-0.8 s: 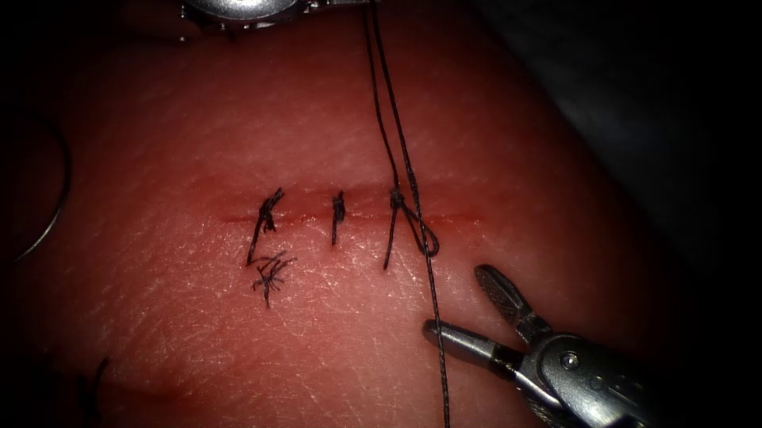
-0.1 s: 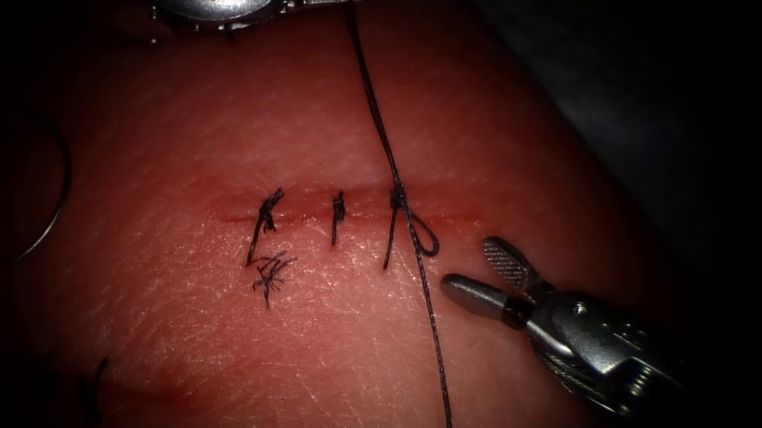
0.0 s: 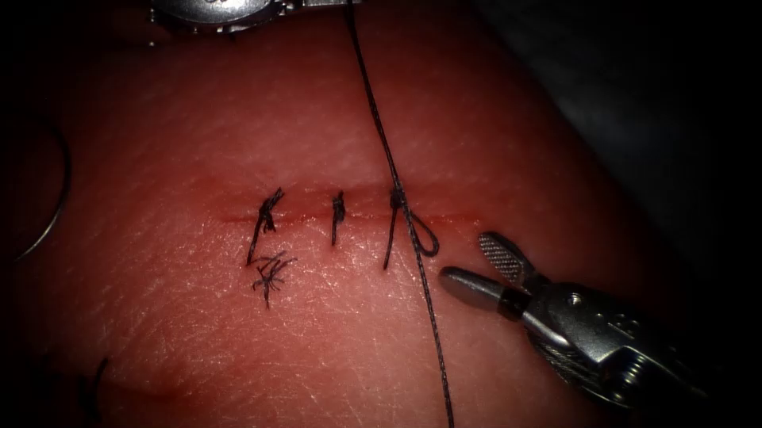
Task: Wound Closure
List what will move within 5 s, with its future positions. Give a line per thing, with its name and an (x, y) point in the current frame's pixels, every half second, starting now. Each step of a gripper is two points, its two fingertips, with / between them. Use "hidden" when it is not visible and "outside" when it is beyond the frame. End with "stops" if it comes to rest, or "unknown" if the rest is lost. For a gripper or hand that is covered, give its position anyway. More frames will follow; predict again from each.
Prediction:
black suture thread: (404, 204) (396, 204) (391, 204) (389, 206) (387, 208) (381, 210) (386, 210) (383, 204) (377, 204) (370, 204) (367, 204)
left gripper: (362, 0)/(362, 1) (367, 1)/(367, 12) (356, 4)/(356, 15) (356, 8)/(356, 20) (354, 12)/(354, 26) (346, 20)/(346, 34) (345, 15)/(345, 30) (337, 0)/(337, 0) outside outside outside
right gripper: (442, 275)/(483, 235) (413, 248)/(454, 213) (387, 246)/(426, 212) (386, 239)/(412, 212) (386, 235)/(400, 215) (398, 238)/(405, 225) (430, 259)/(436, 248) (420, 283)/(425, 272) (404, 288)/(409, 277) (389, 294)/(393, 282) (381, 298)/(386, 287)

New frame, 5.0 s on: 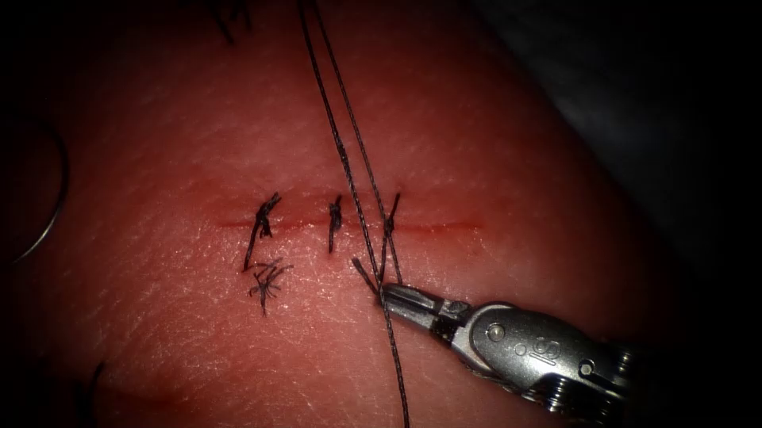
black suture thread: (367, 204) (374, 207) (377, 207) (382, 207) (383, 207) (383, 207) (382, 207) stops
right gripper: (381, 298)/(386, 287) (388, 301)/(393, 289) (388, 361)/(423, 288) (421, 342)/(460, 271) (416, 282)/(460, 216) (368, 248)/(417, 189) (351, 226)/(400, 168) (333, 196)/(382, 141) (300, 177)/(355, 124) (298, 173)/(351, 122) (289, 166)/(340, 116)

